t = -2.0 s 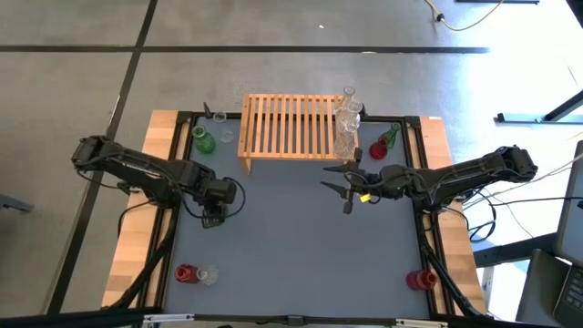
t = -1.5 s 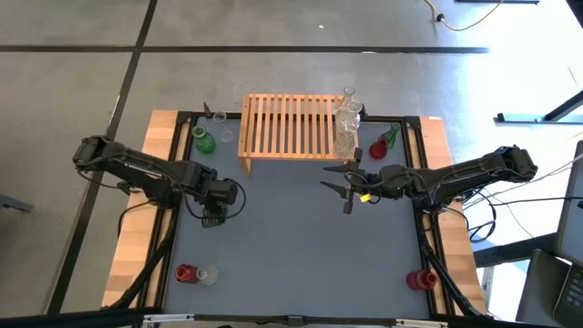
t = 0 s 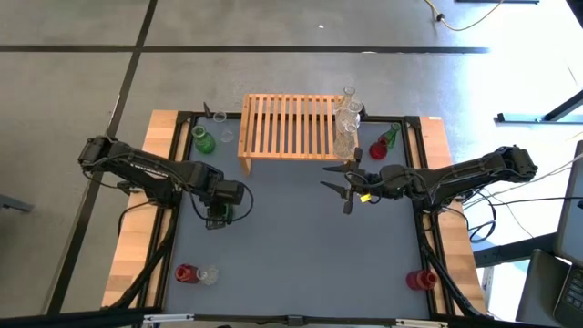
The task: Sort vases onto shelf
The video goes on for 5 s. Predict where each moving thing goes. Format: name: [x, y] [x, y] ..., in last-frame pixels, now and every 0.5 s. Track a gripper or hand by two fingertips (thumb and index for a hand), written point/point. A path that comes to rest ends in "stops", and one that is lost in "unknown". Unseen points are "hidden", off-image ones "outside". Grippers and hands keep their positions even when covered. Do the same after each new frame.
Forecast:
small green glass vase: [222, 211] [251, 209] [278, 213] [279, 216] [278, 215] [278, 214] [278, 214] [278, 214] [277, 215] [275, 215] [282, 206]
robot's left gripper: [224, 205]/[225, 211] [253, 198]/[253, 205] [276, 205]/[276, 212] [281, 208]/[280, 215] [281, 204]/[280, 217] [281, 195]/[281, 209] [278, 206]/[277, 219] [283, 207]/[282, 220] [282, 211]/[282, 219] [281, 211]/[281, 217] [288, 201]/[287, 208]

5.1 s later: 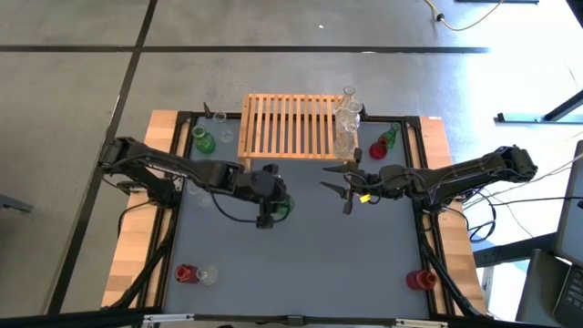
small green glass vase: [284, 204] [294, 168] [297, 145] [306, 128] [315, 110] [321, 105] stops
human hand: outside outside outside outside [276, 318]/[288, 310] [278, 310]/[291, 301] [277, 302]/[292, 292] [277, 302]/[293, 289] [277, 305]/[292, 289] [274, 309]/[287, 294] [270, 311]/[282, 295]
robot's left gripper: [291, 197]/[290, 204] [299, 156]/[300, 164] [297, 133]/[298, 141] [307, 115]/[309, 122] [321, 99]/[323, 105] [326, 96]/[327, 103] [326, 96]/[327, 102] [326, 96]/[327, 102] [326, 94]/[328, 105] [317, 95]/[319, 106] [307, 106]/[309, 116]
robot's right gripper: [321, 181]/[323, 170] [321, 182]/[323, 170] [329, 185]/[332, 172] [357, 173]/[360, 159] [356, 167]/[359, 154] [343, 181]/[345, 168] [337, 188]/[338, 175] stops

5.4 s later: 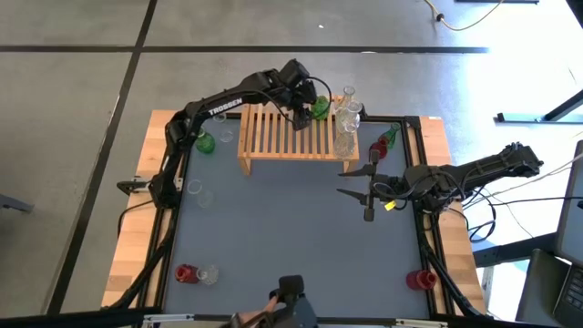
human hand: [267, 312]/[277, 296] [268, 310]/[278, 294] [254, 317]/[263, 302] outside outside outside outside outside outside outside outside
robot's left gripper: [311, 103]/[313, 113] [312, 105]/[315, 115] [307, 104]/[309, 114] [269, 86]/[274, 97] [226, 86]/[233, 96] [200, 107]/[208, 116] [200, 116]/[210, 125] [201, 115]/[215, 128] [200, 115]/[216, 125] [193, 119]/[209, 130] [193, 130]/[208, 140]

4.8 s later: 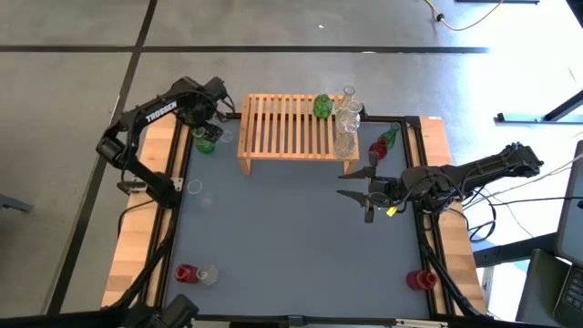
wide-mouthed green glass vase: [204, 140] [204, 140] [204, 139] [208, 136] [218, 154] [241, 192] [266, 213] [279, 212] stops
robot's left gripper: [192, 126]/[207, 137] [195, 130]/[208, 140] [197, 130]/[207, 137] [197, 127]/[207, 135] [210, 143]/[219, 153] [223, 182]/[230, 194] [260, 206]/[263, 219] [270, 200]/[274, 213] [275, 190]/[278, 203] [273, 193]/[275, 206] [274, 197]/[276, 210]
robot's right gripper: [337, 190]/[338, 178] [337, 190]/[338, 177] [337, 190]/[338, 177] [337, 190]/[338, 177] [338, 199]/[337, 186] [337, 218]/[333, 205] [331, 220]/[327, 208] [330, 217]/[326, 204] stops

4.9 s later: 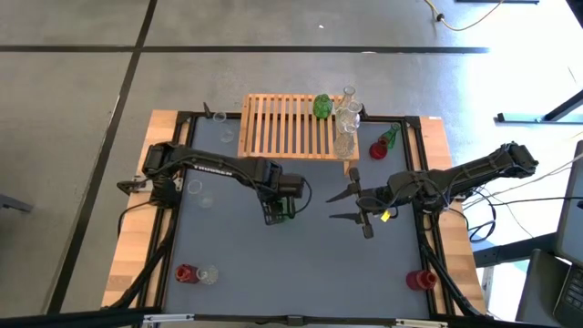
wide-mouthed green glass vase: [281, 210] [281, 210] [281, 210] [281, 210] [281, 210] [281, 210] [281, 210] [281, 210] [281, 210] [286, 203] [297, 175]
robot's left gripper: [274, 196]/[276, 208] [276, 197]/[280, 212] [272, 193]/[274, 212] [275, 194]/[277, 213] [280, 199]/[282, 218] [279, 189]/[282, 212] [281, 194]/[285, 217] [283, 196]/[286, 216] [283, 199]/[285, 213] [290, 192]/[291, 207] [297, 158]/[300, 174]

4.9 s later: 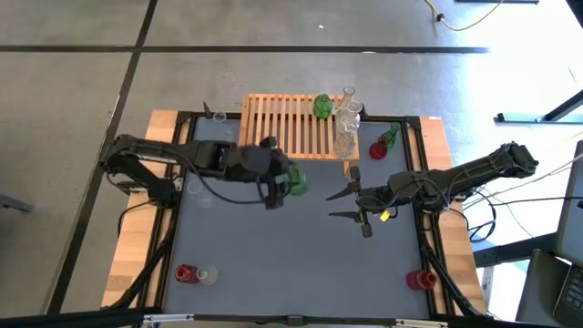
wide-mouthed green glass vase: [295, 181] [303, 150] [311, 124] [317, 118] [320, 116] [322, 117] stops
human hand: outside outside outside outside [279, 325]/[285, 319] [281, 326]/[287, 319] [284, 326]/[290, 320] [286, 326]/[293, 319] [289, 325]/[295, 318] [292, 324]/[293, 315] [288, 326]/[294, 321]
robot's left gripper: [297, 165]/[299, 181] [302, 127]/[305, 143] [313, 107]/[317, 121] [319, 100]/[322, 114] [321, 98]/[324, 111] [324, 99]/[327, 112] [325, 101]/[329, 114] stops
robot's right gripper: [329, 213]/[326, 200] [335, 195]/[335, 182] [340, 165]/[345, 152] [336, 184]/[338, 171] [335, 188]/[336, 176] stops

